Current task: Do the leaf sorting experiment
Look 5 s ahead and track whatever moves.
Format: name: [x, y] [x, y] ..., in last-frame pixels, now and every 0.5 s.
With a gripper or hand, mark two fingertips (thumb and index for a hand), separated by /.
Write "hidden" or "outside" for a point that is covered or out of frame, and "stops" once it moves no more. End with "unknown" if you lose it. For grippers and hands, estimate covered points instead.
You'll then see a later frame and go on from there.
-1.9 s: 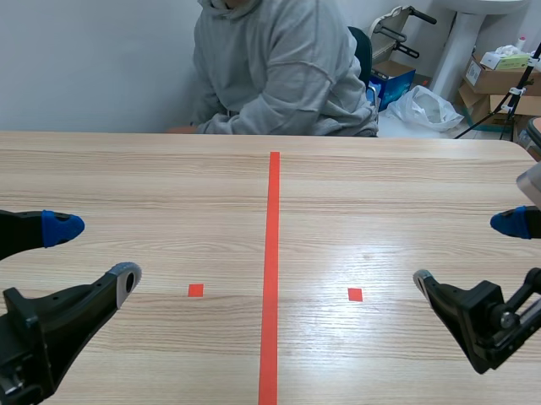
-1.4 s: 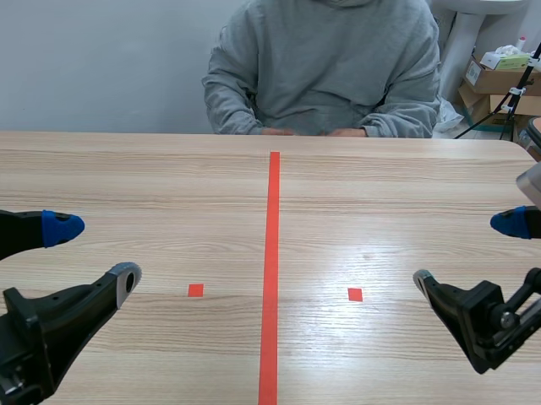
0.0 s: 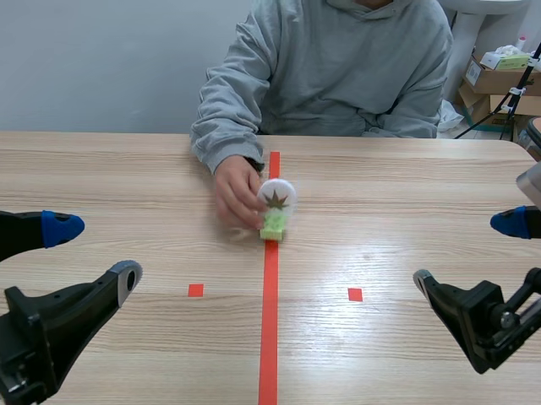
white maple leaf card on green brick: [276, 209] [274, 219] [274, 219] [274, 219] [274, 219] [274, 219] [274, 219] [274, 219] [274, 219] [273, 221] [271, 224]
hand on the left: [263, 192]/[266, 209] [259, 202]/[244, 230] [258, 204]/[251, 248] outside outside outside outside outside outside outside outside
robot's left gripper: [83, 228]/[132, 262] [83, 228]/[132, 262] [83, 228]/[132, 262] [83, 228]/[132, 262] [83, 228]/[132, 262] [83, 228]/[132, 262] [58, 213]/[109, 246] [45, 205]/[97, 237] stops
robot's right gripper: [414, 269]/[491, 220] [415, 271]/[491, 222] [415, 271]/[491, 222] [415, 272]/[491, 223] [415, 272]/[491, 223] [415, 225]/[481, 176] [338, 207]/[377, 161] [255, 222]/[289, 175] [252, 215]/[279, 178] [257, 223]/[275, 200] [264, 212]/[267, 208]

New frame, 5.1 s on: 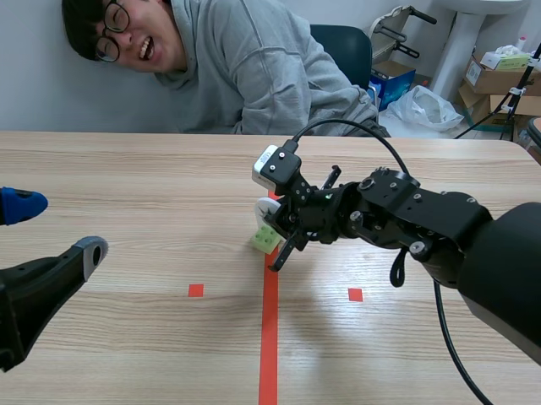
white maple leaf card on green brick: [270, 224] [349, 193] [487, 165] [480, 204] [481, 218] stops
long green leaf cutout on brick: hidden hidden hidden [237, 136] [272, 120] [279, 110] [274, 170] [273, 189] [271, 206] stops
hand on the left: outside outside outside [240, 127]/[229, 134] [267, 110]/[266, 118] [275, 104]/[284, 111] [269, 164]/[280, 179] [263, 189]/[276, 216] [258, 211]/[273, 247] outside outside
robot's right gripper: [264, 212]/[267, 208] [349, 179]/[352, 177] [499, 154]/[503, 154] [494, 189]/[498, 189] [488, 209]/[504, 208] [470, 210]/[535, 202] [450, 222]/[523, 196] [400, 275]/[468, 229] [382, 266]/[446, 210] [376, 266]/[438, 208] [377, 266]/[438, 208]

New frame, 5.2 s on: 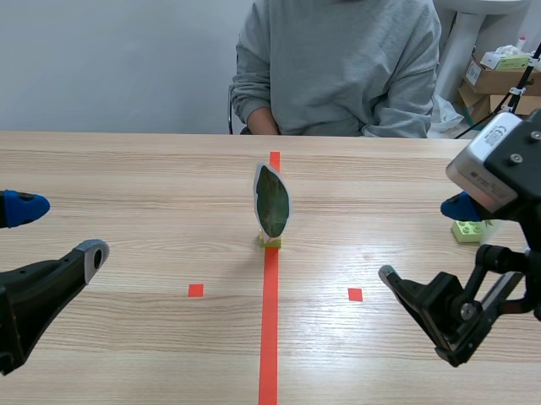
long green leaf cutout on brick: [271, 206] [271, 206] [271, 206] [271, 206] [271, 206] [271, 206] [271, 206] [271, 206] [299, 204] [368, 200] [428, 200]
robot's right gripper: [377, 266]/[438, 208] [376, 265]/[438, 207] [366, 265]/[439, 202] [377, 290]/[437, 216] [370, 228]/[410, 176] [268, 229]/[300, 183] [231, 236]/[260, 185] [243, 223]/[259, 196] [256, 201]/[256, 201] [315, 164]/[316, 164] [444, 198]/[445, 197]

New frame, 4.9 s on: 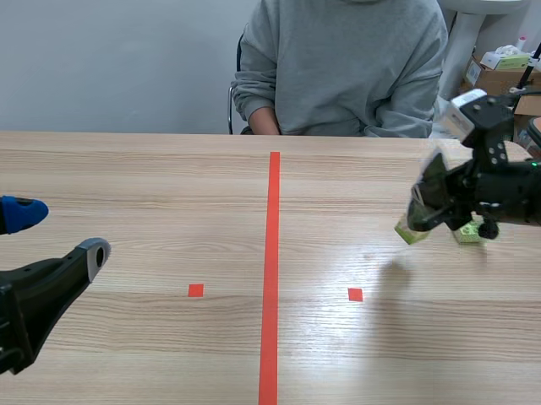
long green leaf cutout on brick: [423, 197] [446, 211] [468, 225] [490, 239] stops
tall white card with grass stalk: hidden hidden hidden hidden hidden [295, 78] [281, 154] [272, 205] stops
hand on the left: outside outside outside outside outside [292, 78]/[311, 89] [290, 168]/[278, 169] [267, 180]/[245, 178] [245, 132]/[233, 134] outside outside
robot's right gripper: [419, 185]/[419, 185] [499, 215]/[499, 215] [496, 229]/[497, 229] [480, 211]/[532, 205] [461, 217]/[525, 205] outside [534, 294]/outside [391, 281]/[458, 208] [388, 284]/[457, 218] [398, 284]/[464, 216] [401, 289]/[467, 218]

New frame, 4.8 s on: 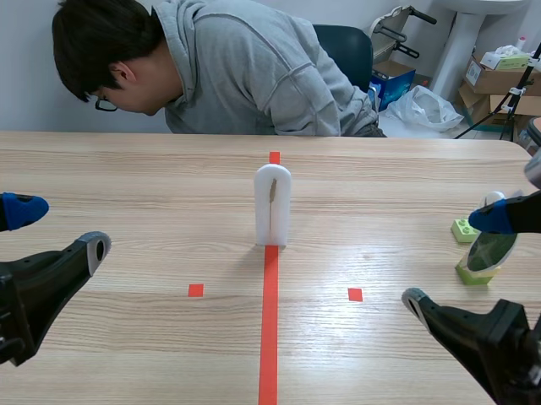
tall white card with grass stalk: [272, 205] [272, 205] [272, 205] [272, 205] [272, 205] [272, 205] [273, 207] [273, 209] [299, 177] [361, 155] [433, 167]
robot's left gripper: [47, 208]/[100, 234] [48, 216]/[101, 242] [50, 214]/[102, 240] [50, 217]/[102, 243] [50, 219]/[102, 245] [51, 223]/[103, 249] stops
robot's right gripper: [399, 286]/[465, 217] [401, 289]/[467, 218] [407, 301]/[471, 230] [409, 238]/[463, 171] [333, 206]/[368, 152] [254, 238]/[286, 187] [249, 233]/[276, 191] [260, 218]/[268, 205] [264, 214]/[266, 211] [368, 141]/[371, 140] [429, 176]/[433, 175]

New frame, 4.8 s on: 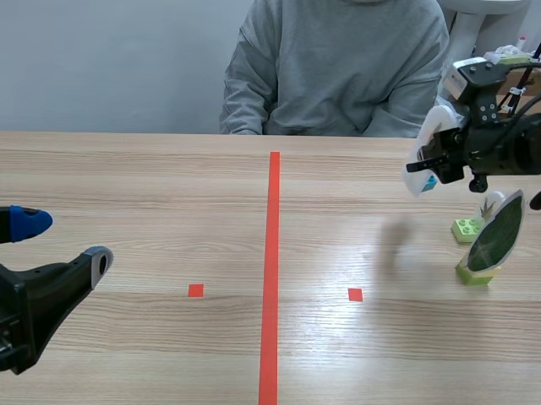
long green leaf cutout on brick: [490, 239] [497, 245] [500, 245] [501, 243] stops
tall white card with grass stalk: [431, 151] [435, 192] [437, 210] [437, 212] stops
yellow leaf cutout on purple brick: hidden hidden hidden hidden hidden hidden hidden [283, 151] [273, 212] stops
hand on the left: outside outside outside outside outside outside outside [290, 159]/[264, 172] [309, 219]/[231, 219] outside outside
robot's right gripper: [423, 150]/[427, 150] [435, 205]/[439, 205] [419, 204]/[457, 198] [409, 205]/[460, 198] [405, 246]/[459, 234] [452, 260]/[515, 222] [391, 244]/[446, 187] [380, 256]/[433, 198] [383, 258]/[436, 199] [385, 258]/[437, 199] [381, 254]/[435, 197]

